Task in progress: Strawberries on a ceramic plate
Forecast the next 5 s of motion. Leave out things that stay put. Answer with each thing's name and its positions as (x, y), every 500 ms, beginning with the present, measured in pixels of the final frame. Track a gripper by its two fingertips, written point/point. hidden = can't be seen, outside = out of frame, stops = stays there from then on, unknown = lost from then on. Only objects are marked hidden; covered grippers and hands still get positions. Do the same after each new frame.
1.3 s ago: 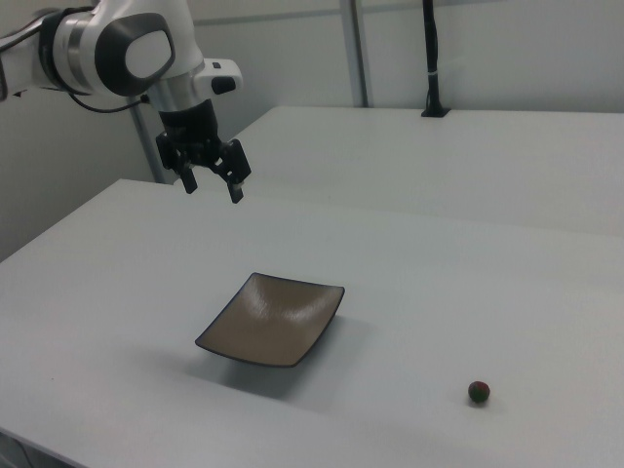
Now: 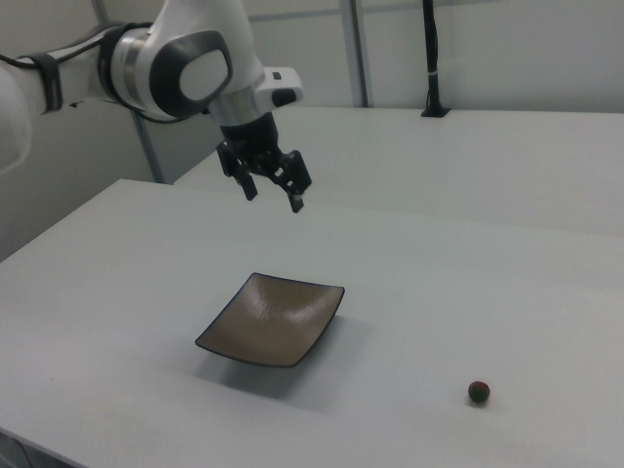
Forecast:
small red and green strawberry: (479, 392) (479, 392) (479, 392) (479, 392) (479, 392) (479, 392) (479, 392) (479, 392) (479, 388) (464, 350) (404, 314)
gripper: (296, 209)/(254, 198) (353, 237)/(303, 231) (402, 279)/(345, 278) (447, 315)/(389, 321) (488, 349)/(432, 361) (509, 370)/(453, 385) (504, 385)/(465, 395) (500, 388)/(469, 396) (493, 391)/(474, 395) (482, 356)/(462, 359) (423, 304)/(403, 306)

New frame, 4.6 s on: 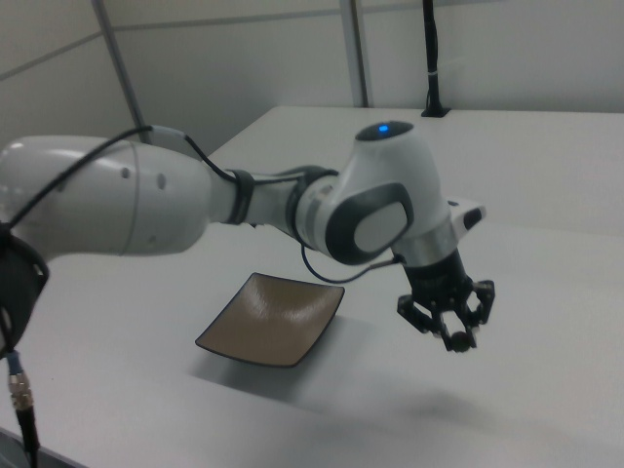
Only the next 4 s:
small red and green strawberry: (460, 341) (385, 305) (311, 270) (274, 264) (269, 282) (264, 300) (263, 310) (264, 318) (264, 322)
gripper: (473, 344)/(453, 347) (401, 292)/(382, 293) (321, 263)/(304, 262) (258, 256)/(245, 253) (259, 271)/(247, 268) (267, 305)/(255, 302) (283, 321)/(259, 314) (288, 288)/(252, 278) (263, 227)/(226, 219)

